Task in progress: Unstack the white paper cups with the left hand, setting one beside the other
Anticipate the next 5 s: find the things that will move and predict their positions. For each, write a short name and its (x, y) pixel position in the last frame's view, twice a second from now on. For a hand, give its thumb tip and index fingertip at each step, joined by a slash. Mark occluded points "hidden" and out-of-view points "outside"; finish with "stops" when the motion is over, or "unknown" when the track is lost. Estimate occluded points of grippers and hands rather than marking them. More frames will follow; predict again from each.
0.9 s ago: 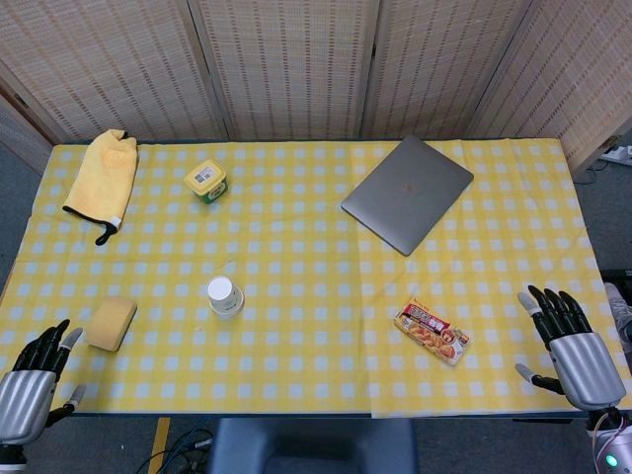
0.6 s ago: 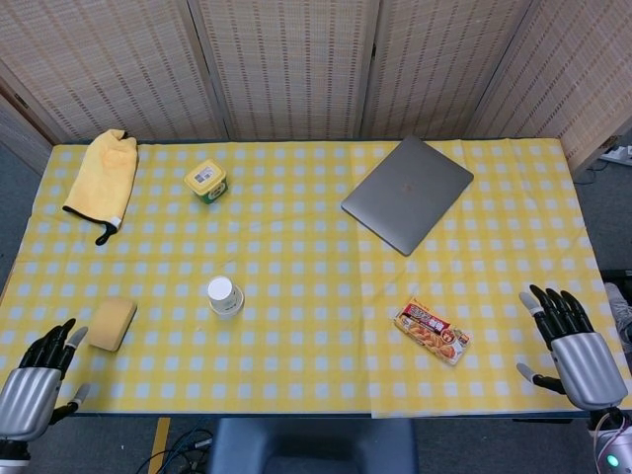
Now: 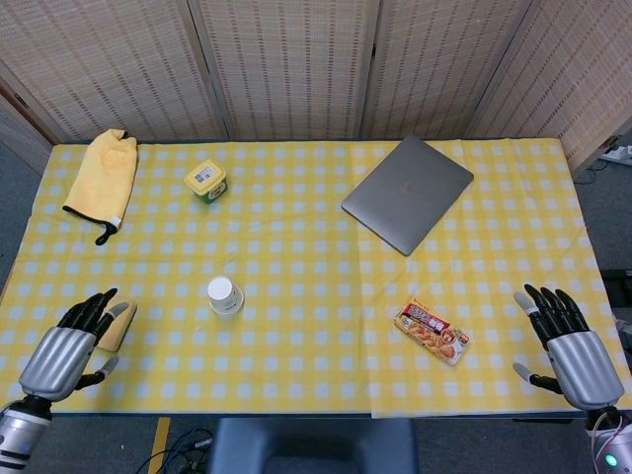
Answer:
white paper cup: (225, 295) (225, 295) (225, 295) (225, 295) (225, 295) (226, 295) (227, 297) (227, 295) (220, 289) (191, 281) (175, 287)
left robot hand: (117, 358)/(126, 304) (157, 336)/(177, 286) (186, 318)/(209, 274) (206, 311)/(230, 271) (213, 306)/(236, 270) (213, 305)/(233, 272) (214, 304)/(232, 274) (215, 303)/(232, 274) (207, 298)/(224, 270) (179, 293)/(194, 261) (163, 298)/(175, 268)
right robot hand: (515, 364)/(515, 294) (513, 362)/(515, 292) (516, 358)/(520, 287) (521, 357)/(528, 285) (525, 354)/(532, 281) (526, 354)/(533, 280) (527, 354)/(535, 280) (527, 354)/(535, 282) (526, 357)/(533, 284) (523, 357)/(529, 284) (518, 357)/(522, 286)

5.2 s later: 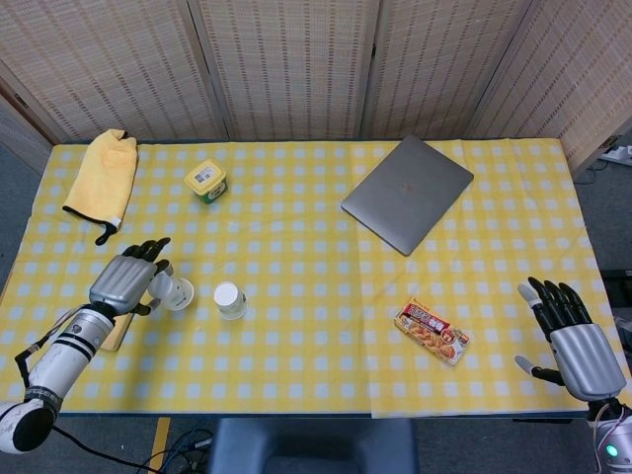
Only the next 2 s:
left robot hand: (159, 301)/(171, 272) (162, 307)/(175, 274) (160, 309)/(175, 266) (126, 323)/(135, 266) (77, 347)/(72, 285)

